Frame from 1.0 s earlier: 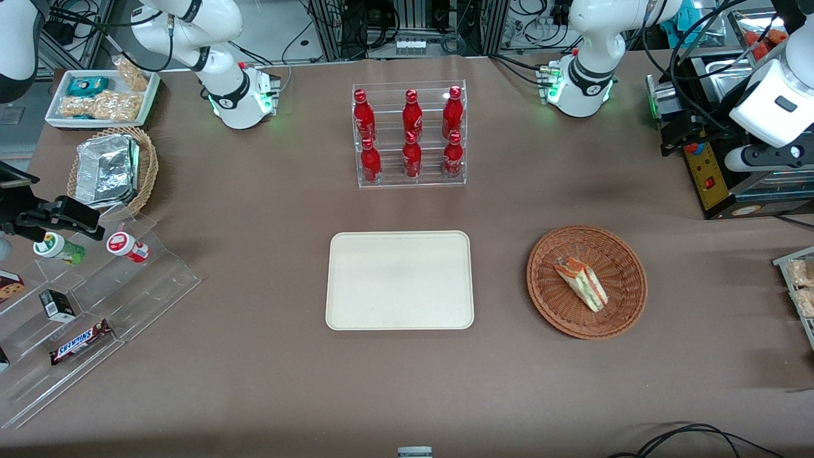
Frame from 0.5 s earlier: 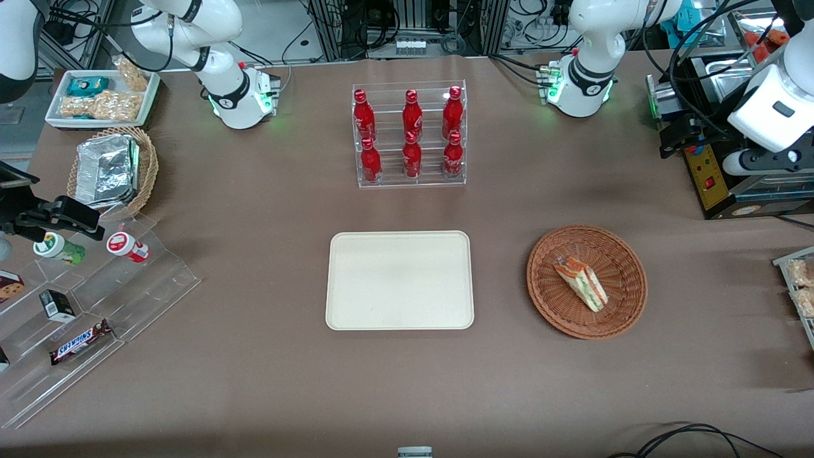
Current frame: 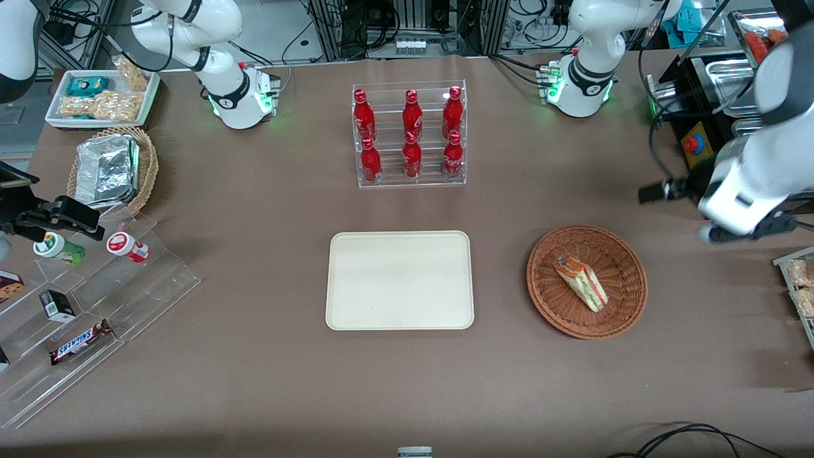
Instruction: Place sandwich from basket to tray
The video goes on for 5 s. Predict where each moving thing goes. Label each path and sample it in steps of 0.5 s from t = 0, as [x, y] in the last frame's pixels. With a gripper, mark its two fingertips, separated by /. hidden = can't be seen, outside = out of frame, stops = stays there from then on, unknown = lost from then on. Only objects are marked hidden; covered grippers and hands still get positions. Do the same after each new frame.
wrapped triangular sandwich: [581, 282] [581, 282] [581, 282] [578, 282] [575, 282] [567, 282] [507, 274] [446, 267] [409, 262] [406, 261] [403, 261]
right gripper: [641, 201]/[640, 191] [600, 269]/[595, 261] [591, 300]/[586, 291] [582, 294]/[582, 285] [572, 289]/[578, 278] [558, 283]/[569, 272] [498, 277]/[511, 270] [438, 271]/[454, 268] [416, 262]/[430, 260] [446, 251]/[452, 244] [476, 239]/[474, 228]

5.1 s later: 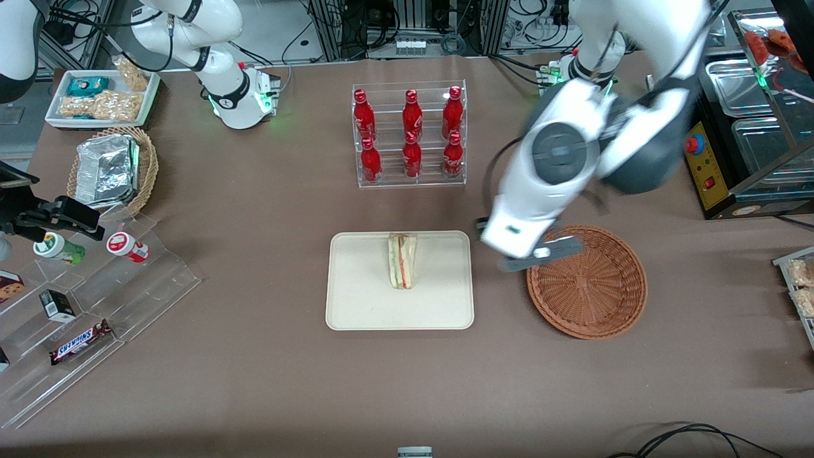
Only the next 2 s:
right gripper: [483, 237]/[480, 224] [571, 203]/[567, 190] [646, 173]/[643, 159] [663, 161]/[659, 146] [675, 151]/[672, 136]

